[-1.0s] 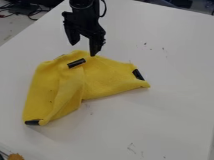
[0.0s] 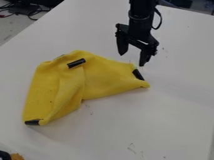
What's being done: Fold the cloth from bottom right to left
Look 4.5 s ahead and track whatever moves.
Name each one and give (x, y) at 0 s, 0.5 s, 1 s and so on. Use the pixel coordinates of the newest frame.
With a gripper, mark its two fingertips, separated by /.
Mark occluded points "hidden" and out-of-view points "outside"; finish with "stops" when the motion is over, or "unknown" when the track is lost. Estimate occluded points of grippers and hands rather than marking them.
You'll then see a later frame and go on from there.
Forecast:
yellow cloth: (76, 84) (76, 84) (76, 84) (74, 83) (69, 83) (62, 84) (55, 87) (49, 89) (47, 89) (46, 90)
black robot gripper: (121, 55)/(141, 66) (124, 62)/(142, 71) (126, 70)/(142, 76) (127, 71)/(135, 74) (118, 54)/(122, 56) (89, 55)/(93, 57) (55, 74)/(59, 76) (21, 92)/(25, 94) (8, 82)/(22, 85) (2, 68)/(25, 72)

